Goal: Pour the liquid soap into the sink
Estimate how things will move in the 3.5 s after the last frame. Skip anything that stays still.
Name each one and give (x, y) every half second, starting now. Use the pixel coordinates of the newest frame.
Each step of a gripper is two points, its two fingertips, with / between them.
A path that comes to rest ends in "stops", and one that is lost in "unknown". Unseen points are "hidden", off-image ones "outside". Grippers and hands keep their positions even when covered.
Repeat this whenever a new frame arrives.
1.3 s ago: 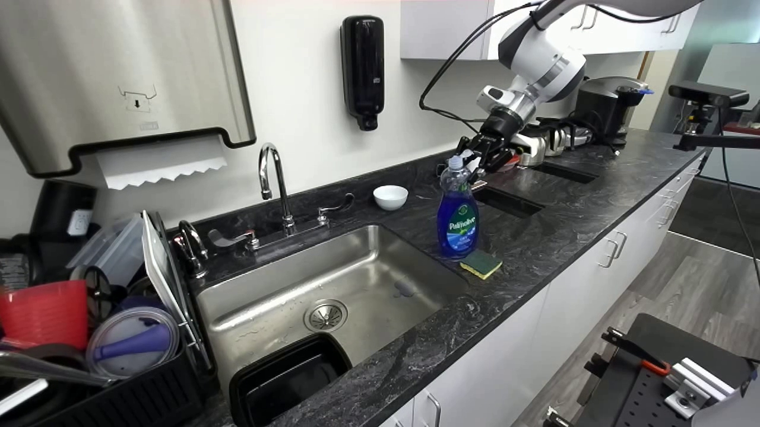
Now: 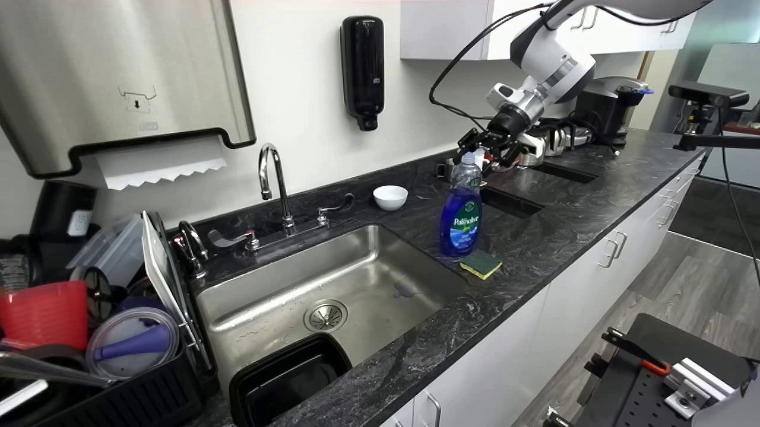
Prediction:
gripper: (455, 164)/(481, 176) (458, 163)/(485, 175) (472, 163)/(498, 175) (486, 165)/(513, 176) (508, 166)/(538, 175) (542, 170)/(580, 177) (525, 162)/(568, 165) (521, 161)/(564, 164)

